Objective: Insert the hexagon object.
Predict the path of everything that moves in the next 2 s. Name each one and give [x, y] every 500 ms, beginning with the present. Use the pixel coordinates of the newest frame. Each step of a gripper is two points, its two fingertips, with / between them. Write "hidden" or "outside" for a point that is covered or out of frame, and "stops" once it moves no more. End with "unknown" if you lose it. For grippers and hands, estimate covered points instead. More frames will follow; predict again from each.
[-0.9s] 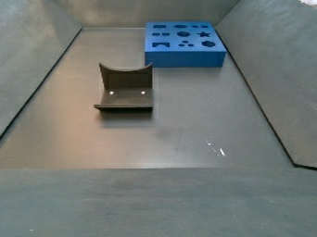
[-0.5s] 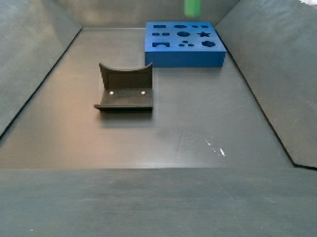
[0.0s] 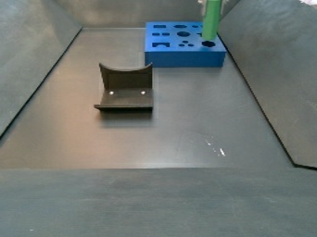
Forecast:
green hexagonal peg: [212, 18] [218, 24] [213, 29] [210, 34] [209, 39]
robot gripper: [204, 15]/[220, 15] [210, 21]/[226, 21] [205, 26]/[221, 26] [203, 32]/[218, 32] [202, 37]/[218, 37]

